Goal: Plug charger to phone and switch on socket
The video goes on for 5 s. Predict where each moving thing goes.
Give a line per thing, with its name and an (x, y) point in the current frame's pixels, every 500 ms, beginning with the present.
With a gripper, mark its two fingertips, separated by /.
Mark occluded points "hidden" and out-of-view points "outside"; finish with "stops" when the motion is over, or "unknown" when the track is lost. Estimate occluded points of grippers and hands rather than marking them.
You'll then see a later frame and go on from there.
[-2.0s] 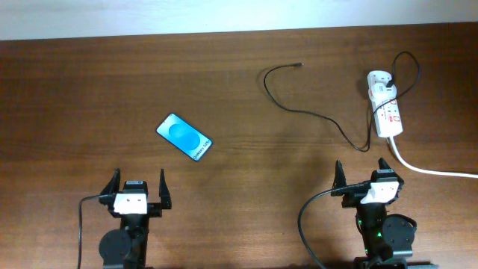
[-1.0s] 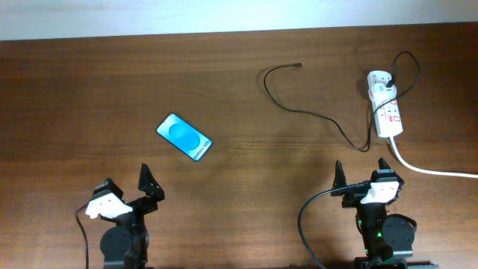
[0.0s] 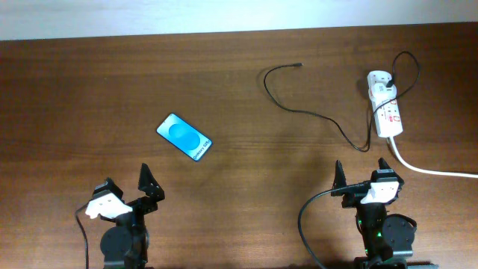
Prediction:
robot's left gripper: (111, 179)/(144, 165) (122, 174)/(156, 165) (120, 173)/(154, 165) (115, 156)/(151, 145) (127, 133)/(164, 124) (150, 109)/(188, 107) (160, 124)/(191, 110) (169, 147)/(191, 123) (169, 141)/(191, 119) (167, 154)/(193, 136) (166, 154)/(194, 138)

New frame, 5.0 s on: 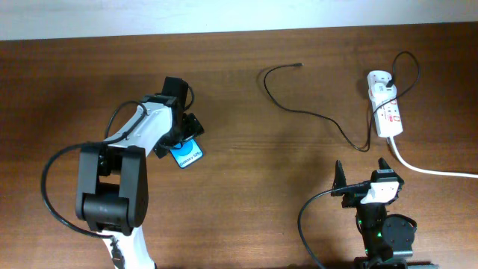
blue-screen smartphone: (179, 141) (177, 142) (176, 143) (179, 146) (190, 145) (223, 143) (233, 137) (233, 137) (233, 137) (233, 136) (243, 134)
robot's left gripper: (166, 154)/(194, 138) (167, 151)/(188, 138) (167, 152)/(188, 140) (171, 157)/(192, 144) (182, 151)/(204, 138) (218, 152)/(234, 132) (227, 145)/(240, 122) (228, 145)/(240, 122) (228, 144)/(240, 121) (227, 143)/(240, 121) (174, 121)/(198, 103)
robot's right gripper: (339, 162)/(379, 159) (336, 162)/(376, 159) (336, 162)/(376, 159) (336, 162)/(376, 159) (336, 162)/(376, 159) (336, 162)/(376, 159) (336, 162)/(376, 159) (318, 169)/(332, 173) (230, 155)/(264, 152) (228, 143)/(234, 142) (249, 141)/(250, 141)

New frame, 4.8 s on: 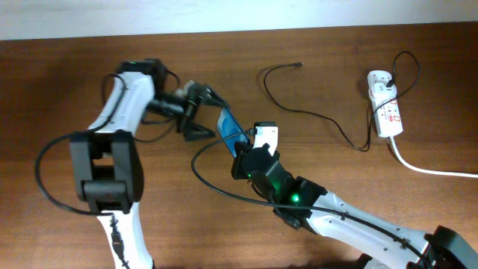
blue-screen smartphone: (234, 135) (256, 132) (229, 145) (216, 151) (224, 146) (232, 142) (232, 139) (229, 139) stops
black charger cable: (345, 105) (345, 105) (345, 105) (345, 105) (345, 105) (345, 105) (345, 105) (350, 114) (348, 123) (343, 122) (341, 128)
robot's left gripper: (220, 136)/(234, 108) (140, 129)/(175, 123) (209, 158)/(210, 133) (215, 152)/(215, 144) (215, 145)/(215, 144) (226, 130)/(226, 129) (234, 136)/(234, 136) (234, 134)/(234, 134) (234, 134)/(234, 134) (234, 134)/(234, 134) (227, 125)/(227, 124)
robot's right gripper: (237, 143)/(238, 143) (262, 143)/(262, 144) (221, 153)/(222, 153) (218, 157)/(218, 157) (219, 152)/(222, 166) (284, 151)/(305, 179) (289, 89)/(321, 96) (265, 103)/(266, 103) (279, 118)/(312, 127) (281, 111)/(289, 119) (288, 121)/(288, 121)

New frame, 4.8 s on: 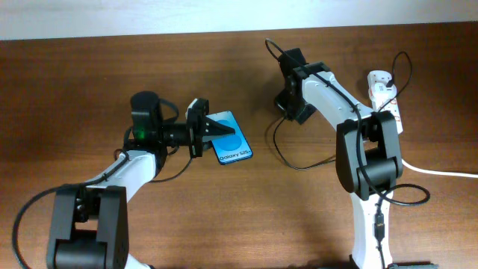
blue-screen smartphone: (229, 137) (224, 133) (218, 128) (218, 128) (217, 127) (216, 126) (219, 125) (235, 125) (250, 124) (255, 130) (246, 137)
black charger cable: (344, 123) (337, 136) (330, 148) (329, 148) (328, 147) (328, 147) (329, 147) (335, 147) (342, 148) (344, 149) (340, 149)
robot's left gripper: (234, 134)/(234, 134) (225, 124)/(225, 124) (225, 124)/(225, 123) (225, 124)/(225, 123) (225, 124)/(225, 123) (225, 123)/(225, 123) (224, 122)/(224, 122) (225, 124)/(225, 123) (220, 110)/(220, 110) (274, 122)/(275, 122) (248, 137)/(258, 134)
robot's right gripper: (289, 114)/(290, 115) (260, 175)/(260, 175) (239, 182)/(239, 182) (235, 183)/(235, 183) (236, 185)/(236, 185) (235, 183)/(235, 183) (232, 178)/(233, 178) (235, 177)/(246, 172) (226, 159)/(228, 158) (345, 186)/(395, 175) (300, 166)/(351, 158)

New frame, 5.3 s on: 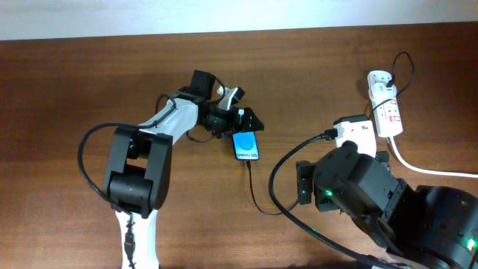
robot's left gripper: (243, 132)/(263, 127) (231, 140)/(254, 136) (198, 116)/(227, 115) (104, 148)/(155, 147) (88, 164)/(142, 162) (73, 180)/(130, 176) outside/(98, 268) outside (87, 184)/(127, 170) (111, 177)/(146, 165) (111, 177)/(146, 165)
robot's right gripper: (300, 165)/(351, 158) (291, 156)/(342, 151) (375, 131)/(414, 161) (392, 114)/(392, 114) (396, 95)/(396, 95) (413, 101)/(414, 101) outside outside outside outside (374, 151)/(405, 163)

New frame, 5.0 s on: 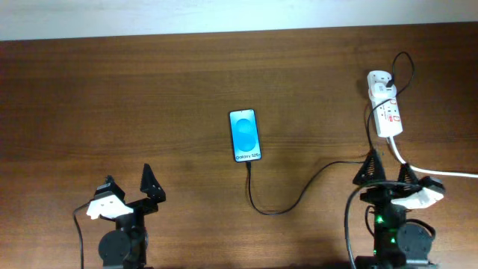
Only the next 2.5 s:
robot's left gripper: (111, 177)/(146, 165) (111, 177)/(146, 165) (111, 177)/(146, 165) (117, 172)/(158, 169) stops
robot's right gripper: (374, 151)/(405, 163) (364, 156)/(393, 170) (355, 158)/(394, 164) stops

